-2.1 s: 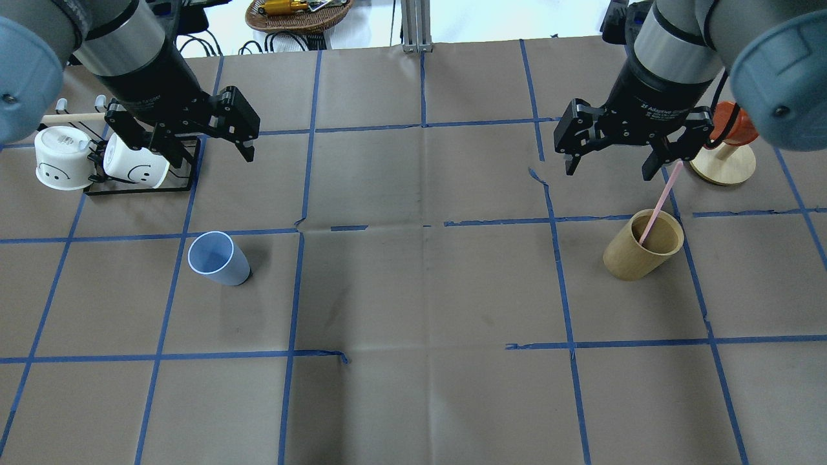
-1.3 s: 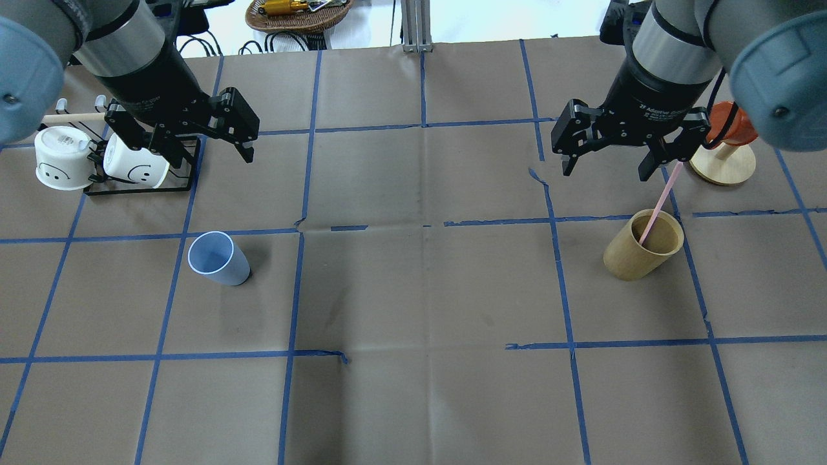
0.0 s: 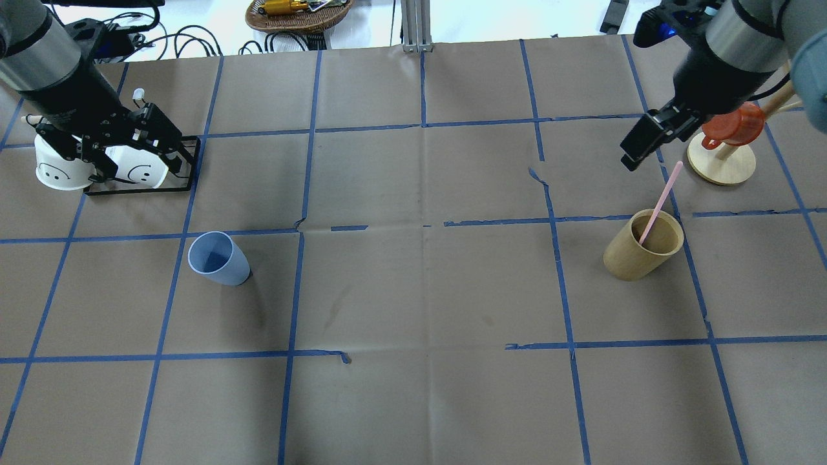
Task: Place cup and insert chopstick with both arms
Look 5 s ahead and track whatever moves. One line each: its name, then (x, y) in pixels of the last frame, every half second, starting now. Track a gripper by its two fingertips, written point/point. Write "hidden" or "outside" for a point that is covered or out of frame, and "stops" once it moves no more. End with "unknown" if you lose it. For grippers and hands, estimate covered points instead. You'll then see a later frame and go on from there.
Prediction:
light blue cup: (220, 258) (220, 259) (220, 260) (219, 264) (218, 265) (218, 265) (219, 263) (248, 236) (284, 201) (343, 189) (400, 195)
robot's left gripper: (119, 173)/(178, 168) (141, 212)/(191, 206) (166, 244)/(212, 238) (166, 251)/(213, 245) (162, 252)/(209, 246) (168, 264)/(213, 258) (188, 267)/(204, 265) (191, 255)/(193, 255) (231, 219)/(233, 218) (330, 182)/(332, 181) (383, 201)/(385, 201)
robot's right gripper: (625, 164)/(675, 139) (676, 170)/(693, 126) (685, 176)/(670, 126) (704, 197)/(673, 153) (711, 184)/(666, 146) (690, 167)/(645, 135) (684, 191)/(639, 161) (680, 195)/(641, 171) (685, 196)/(649, 175) (678, 191)/(659, 180) (672, 186)/(667, 183)

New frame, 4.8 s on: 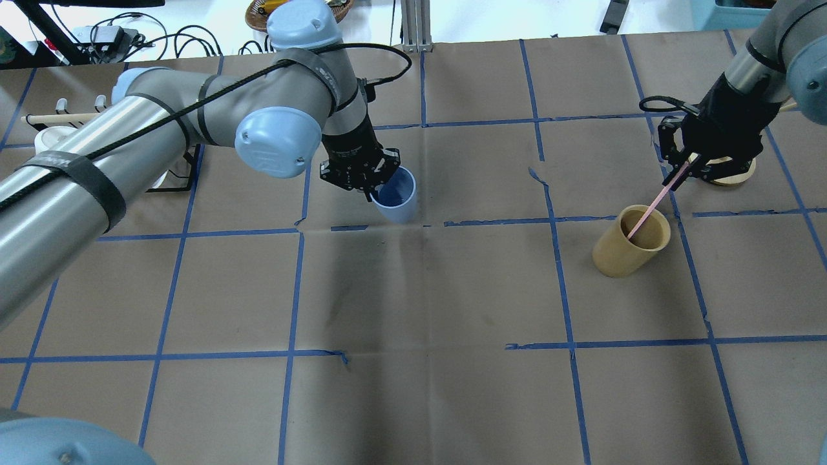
light blue cup: (394, 194) (409, 197) (415, 204) stops
pink chopstick: (654, 204) (655, 204) (663, 200) (678, 190) (680, 166) (632, 120) (532, 125) (448, 134) (446, 143) (444, 159) (442, 177)
robot's left gripper: (371, 197)/(373, 197) (392, 204)/(394, 204) (393, 210)/(401, 208) (366, 192)/(413, 182) (293, 162)/(351, 146) (209, 156)/(271, 140) (192, 157)/(257, 148) stops
robot's right gripper: (672, 187)/(666, 184) (672, 186)/(667, 183) (686, 183)/(680, 180) (696, 173)/(690, 170) (721, 126)/(715, 122) (672, 76)/(668, 71) (548, 73)/(546, 67) (469, 106)/(470, 100) (465, 117)/(466, 112) (464, 127)/(465, 122) (454, 145)/(455, 140)

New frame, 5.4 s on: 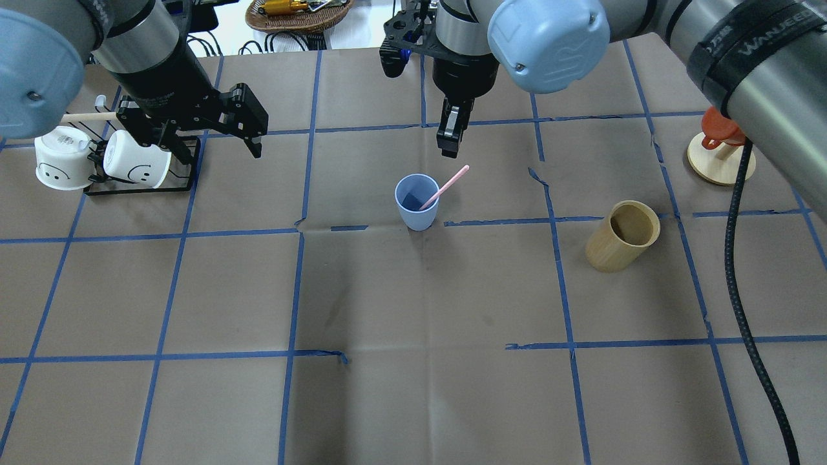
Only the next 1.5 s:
robot's right gripper: (449, 156)/(455, 138) (444, 156)/(460, 112) (513, 113)/(536, 67) (579, 102)/(630, 73)

